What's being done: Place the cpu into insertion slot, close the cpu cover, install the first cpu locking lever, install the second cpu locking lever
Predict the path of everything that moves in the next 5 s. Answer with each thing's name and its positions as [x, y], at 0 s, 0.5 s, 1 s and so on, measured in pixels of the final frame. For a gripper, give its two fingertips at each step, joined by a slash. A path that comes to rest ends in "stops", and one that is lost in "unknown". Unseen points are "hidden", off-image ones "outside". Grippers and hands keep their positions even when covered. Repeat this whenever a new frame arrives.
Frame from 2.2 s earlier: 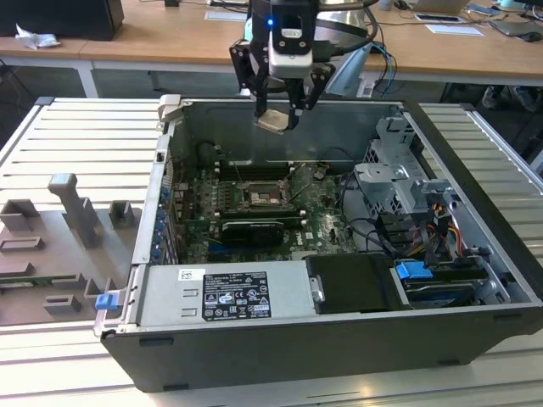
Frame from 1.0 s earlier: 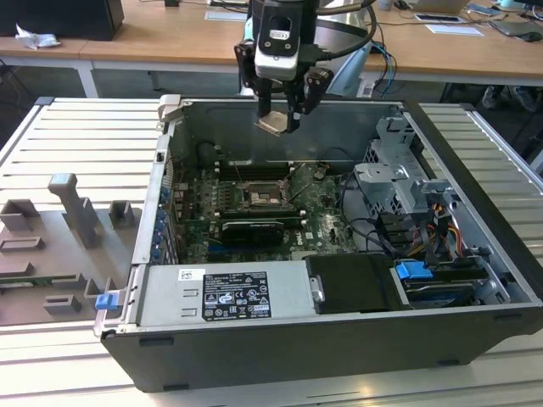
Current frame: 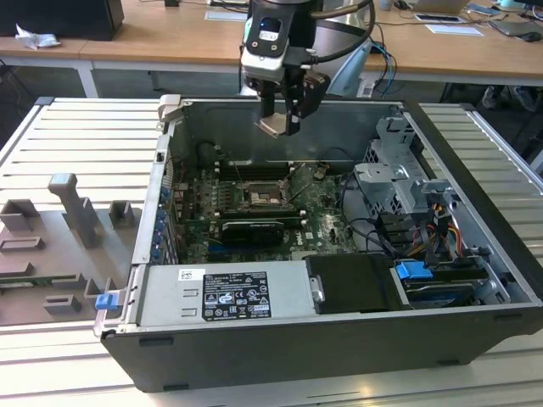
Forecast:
silver square CPU: [274, 125] [275, 126] [275, 127] [276, 128] [276, 130] [277, 132] [277, 135] [277, 137] [276, 138] stops
gripper: [291, 136]/[270, 122] [290, 138]/[271, 123] [290, 140]/[272, 124] [289, 143]/[275, 126] [288, 145]/[276, 127] [288, 146]/[277, 128] [286, 149]/[279, 131] [284, 151]/[279, 133] [280, 153]/[275, 134] stops

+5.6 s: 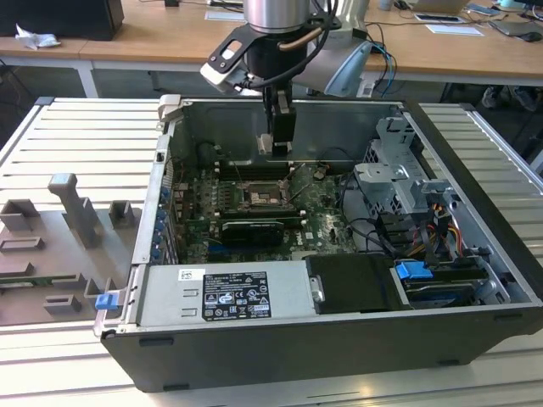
silver square CPU: [274, 144] [274, 146] [273, 149] [273, 151] [272, 154] [272, 157] [271, 160] [267, 162] [266, 165] [266, 170] [265, 174]
gripper: [280, 159]/[276, 141] [279, 162]/[276, 144] [279, 164]/[276, 146] [279, 166]/[275, 148] [278, 171]/[275, 153] [278, 175]/[274, 156] [276, 175]/[273, 157] [273, 177]/[270, 158] [272, 180]/[269, 162] [271, 185]/[268, 166] [270, 191]/[267, 173]

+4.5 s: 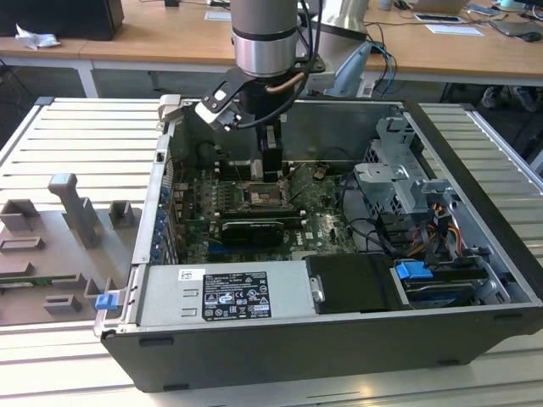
silver square CPU: [266, 170] [265, 174] [264, 177] [264, 181] [264, 183] [264, 187] [264, 191] stops
gripper: [271, 185]/[268, 166] [270, 191]/[267, 173] [270, 195]/[267, 177] [269, 197]/[266, 179] [269, 199]/[266, 181] [269, 203]/[266, 185] stops

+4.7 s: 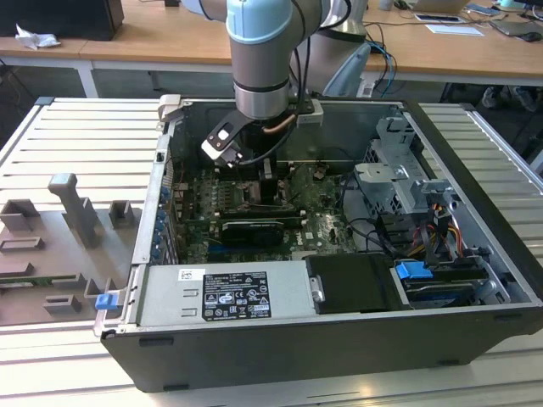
gripper: [268, 206]/[265, 188] [268, 207]/[266, 189] [268, 207]/[266, 190] [268, 207]/[266, 189] [269, 208]/[266, 188] [268, 204]/[266, 185] [267, 196]/[267, 192] [267, 193]/[267, 193] [267, 191]/[267, 190] stops

